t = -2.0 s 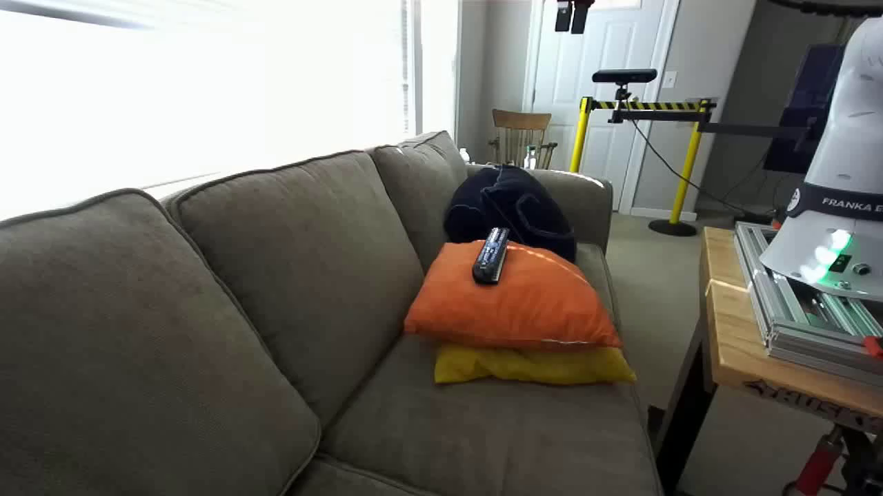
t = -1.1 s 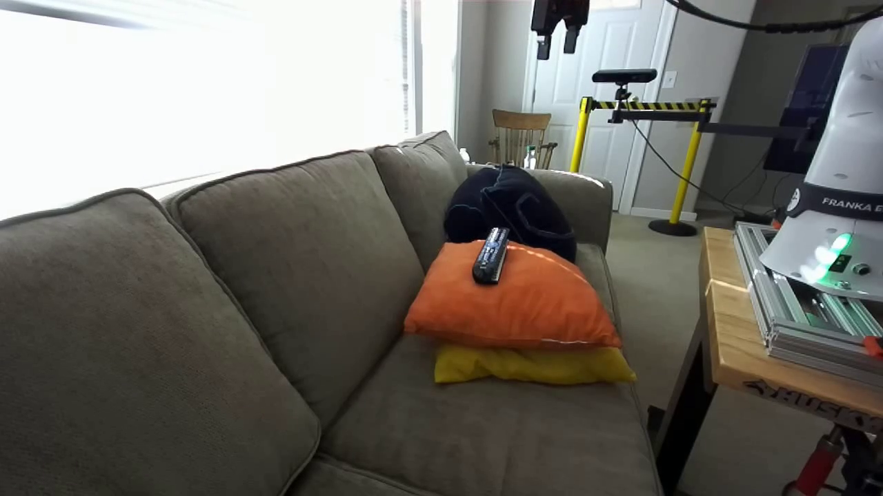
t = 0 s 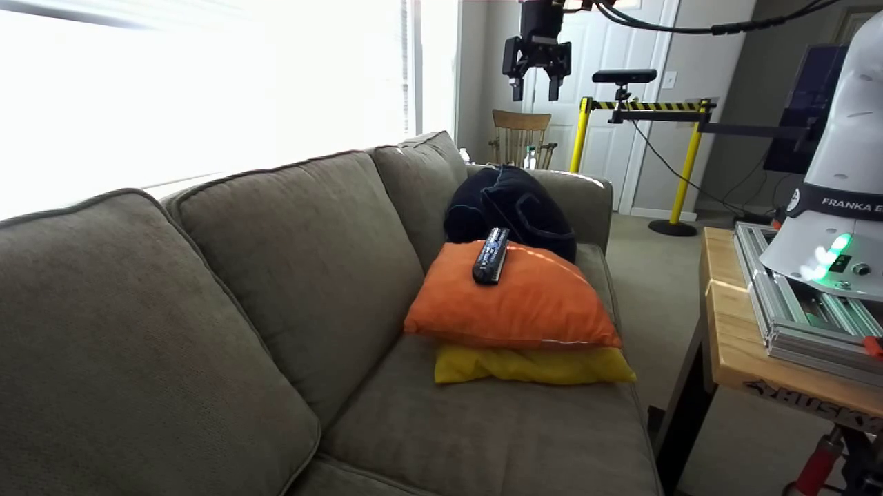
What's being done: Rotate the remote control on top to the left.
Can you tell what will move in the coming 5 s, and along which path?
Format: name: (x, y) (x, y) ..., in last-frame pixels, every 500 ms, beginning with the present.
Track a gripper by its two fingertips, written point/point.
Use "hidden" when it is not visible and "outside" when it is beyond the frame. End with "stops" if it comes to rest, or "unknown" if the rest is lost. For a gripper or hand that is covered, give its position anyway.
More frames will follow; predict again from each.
gripper: (552, 100)/(519, 101) (539, 118)/(501, 117) (535, 155)/(497, 154) (539, 166)/(501, 168) (538, 179)/(500, 180) (533, 206)/(495, 208) (534, 225)/(497, 228) (526, 225)/(490, 227) (511, 235)/(475, 233) (511, 241)/(475, 239) (506, 247)/(471, 243)

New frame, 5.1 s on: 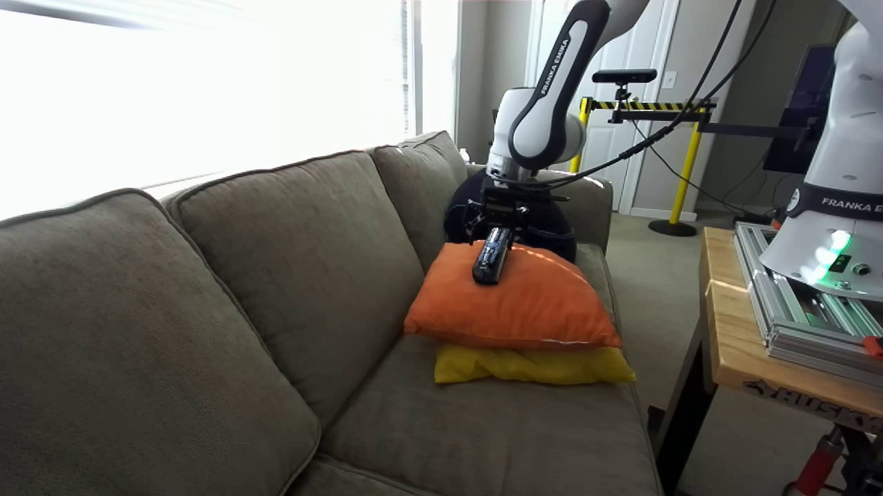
black remote control: (491, 255) (490, 255) (489, 252) (489, 247) (492, 237) (496, 228) (501, 219) (498, 221) (499, 223) (499, 223) (499, 236)
gripper: (507, 248)/(472, 244) (503, 253)/(474, 249) (497, 253)/(477, 250) (496, 247)/(477, 245) (496, 234)/(476, 233) (497, 219)/(481, 220) (498, 217)/(483, 218) (496, 223)/(484, 224) (498, 227)/(492, 229) (498, 227)/(494, 230) (495, 237)/(494, 241)

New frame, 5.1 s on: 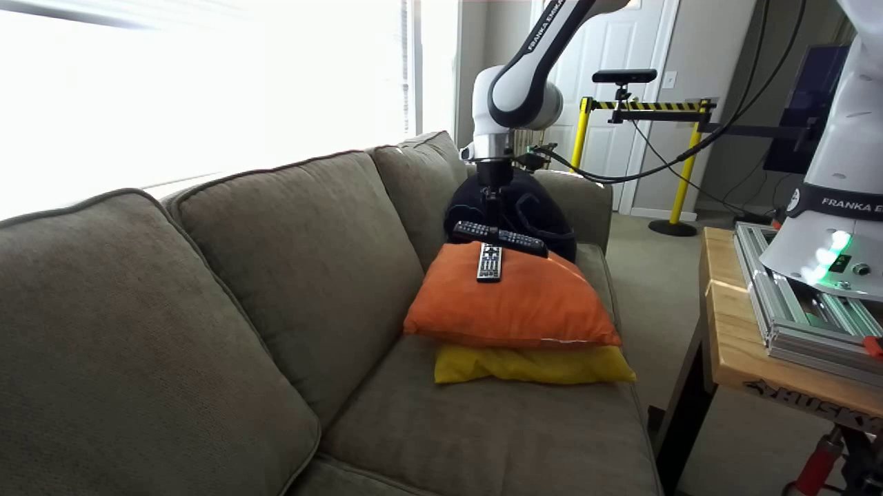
black remote control: (499, 238) (494, 244) (489, 242) (487, 244) (487, 244) (487, 245) (486, 248) stops

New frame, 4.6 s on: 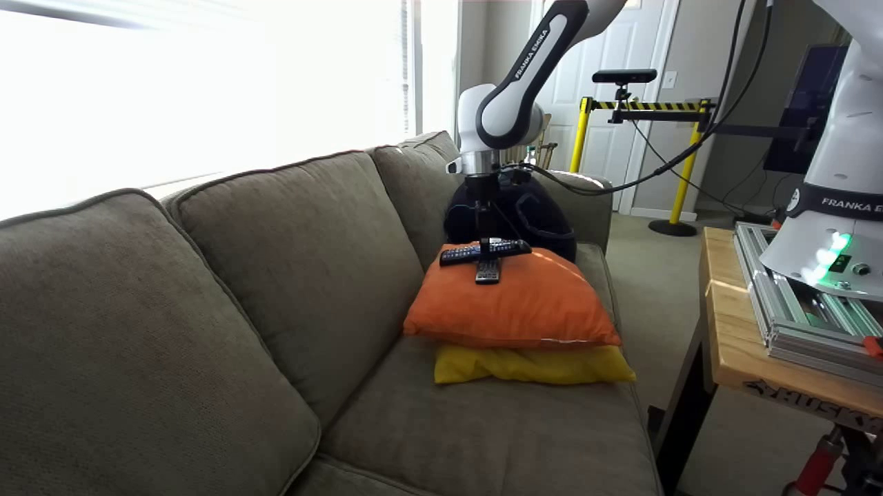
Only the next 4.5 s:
gripper: (484, 244)/(486, 252) (486, 250)/(487, 255) (489, 247)/(490, 250) (497, 244)/(498, 247) (506, 242)/(507, 245) (507, 237)/(509, 244) (495, 214)/(495, 221) (493, 179)/(491, 185) (509, 157)/(505, 161) (514, 139)/(511, 144)

